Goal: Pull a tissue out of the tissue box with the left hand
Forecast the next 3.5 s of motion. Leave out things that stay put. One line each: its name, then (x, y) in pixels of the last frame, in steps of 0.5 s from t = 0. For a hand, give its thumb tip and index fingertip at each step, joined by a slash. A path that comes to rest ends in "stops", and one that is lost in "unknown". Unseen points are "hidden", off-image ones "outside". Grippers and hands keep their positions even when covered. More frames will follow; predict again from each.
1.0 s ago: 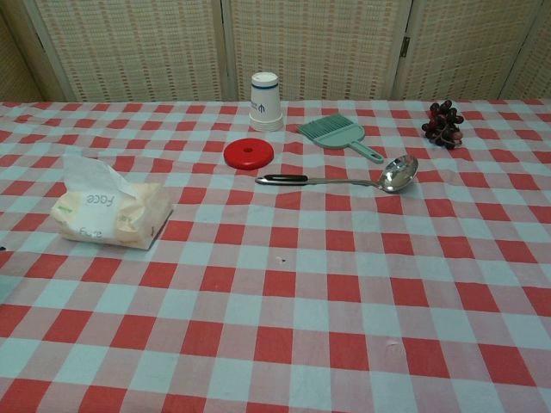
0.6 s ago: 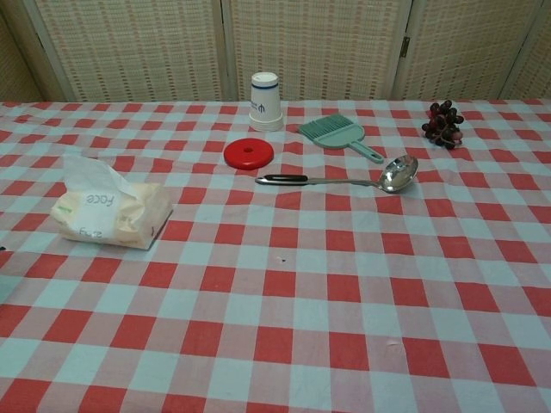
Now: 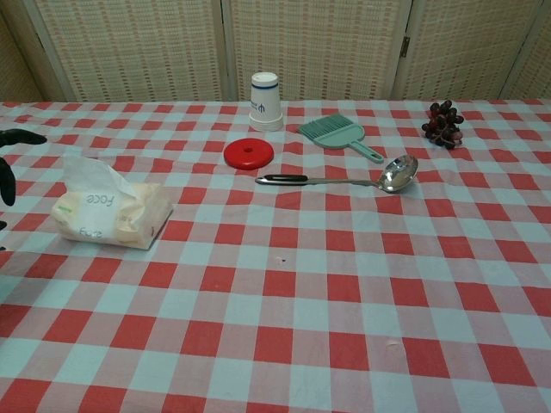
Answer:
white tissue: (95, 178) (95, 178) (95, 178) (96, 179) (96, 182) (116, 156) (149, 137) (182, 127)
left robot hand: (5, 225)/(45, 139) (81, 200)/(118, 136) (99, 190)/(127, 160) (90, 184)/(108, 167) (86, 177)/(92, 171) (112, 113)/(119, 116) (165, 81)/(171, 85) (191, 74)/(196, 77)

